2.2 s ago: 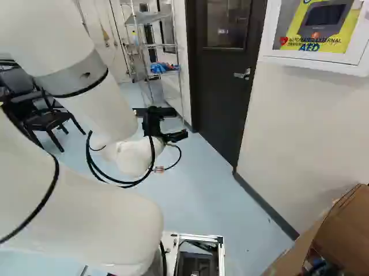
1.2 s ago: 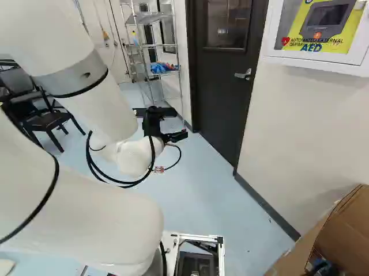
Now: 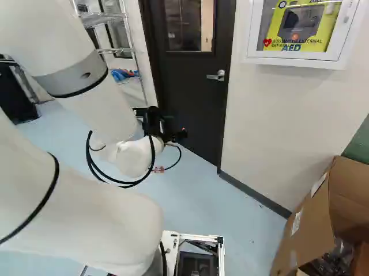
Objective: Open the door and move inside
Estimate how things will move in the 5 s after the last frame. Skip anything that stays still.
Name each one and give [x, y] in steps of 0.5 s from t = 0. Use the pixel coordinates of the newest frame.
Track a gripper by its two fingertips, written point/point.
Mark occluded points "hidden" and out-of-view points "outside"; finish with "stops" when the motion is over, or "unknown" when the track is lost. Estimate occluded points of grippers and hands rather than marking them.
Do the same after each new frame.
dark door with window and lever handle: [190, 74] [171, 76] [156, 79] [147, 80] [147, 81] [138, 83] [123, 86] [112, 89] [102, 92] [98, 95] [101, 95]

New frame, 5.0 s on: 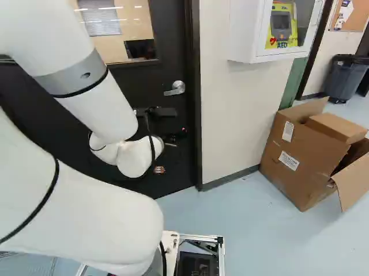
black two-finger gripper: [148, 131]/[184, 130] [149, 128]/[185, 128] [150, 121]/[185, 121] [149, 114]/[184, 113] [147, 108]/[182, 105] [146, 101]/[180, 96] [143, 93]/[176, 85] [141, 86]/[173, 76] [140, 85]/[171, 74] [141, 91]/[171, 81] [141, 97]/[170, 88]

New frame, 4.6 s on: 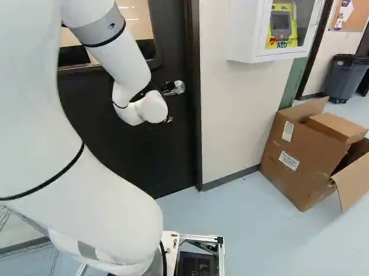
black two-finger gripper: [141, 93]/[171, 83] [141, 98]/[170, 89] [142, 104]/[170, 96] [143, 109]/[170, 103] [144, 114]/[170, 109] [145, 117]/[170, 113] [144, 116]/[171, 111] [142, 113]/[171, 106] [140, 108]/[170, 99] [137, 103]/[168, 93] [138, 96]/[169, 86]

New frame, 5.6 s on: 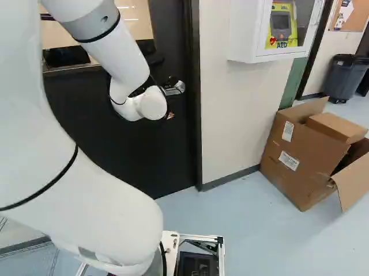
black two-finger gripper: [140, 87]/[171, 77] [142, 90]/[172, 81] [145, 94]/[174, 85] [146, 98]/[175, 91] [148, 102]/[175, 97] [149, 107]/[176, 102] [150, 109]/[176, 105] [151, 107]/[175, 103] [152, 105]/[176, 101] [153, 103]/[176, 100] [153, 102]/[175, 98]

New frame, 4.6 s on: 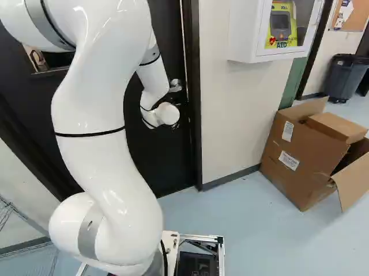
black two-finger gripper: [153, 103]/[176, 99] [153, 101]/[175, 98] [155, 99]/[175, 96] [155, 98]/[176, 95] [156, 97]/[176, 94] [156, 96]/[175, 93] [156, 96]/[174, 93] [156, 95]/[174, 93] [155, 95]/[173, 93] [153, 95]/[172, 93] [151, 95]/[171, 93]

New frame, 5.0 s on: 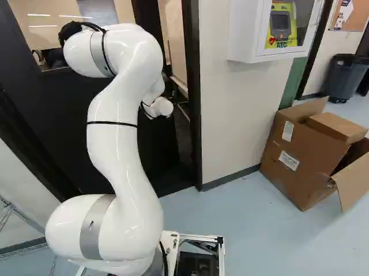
black two-finger gripper: [151, 95]/[171, 93] [149, 95]/[171, 93] [147, 96]/[170, 94] [145, 98]/[169, 96] [144, 101]/[170, 99] [142, 105]/[170, 105] [141, 110]/[170, 110] [141, 115]/[172, 116] stops

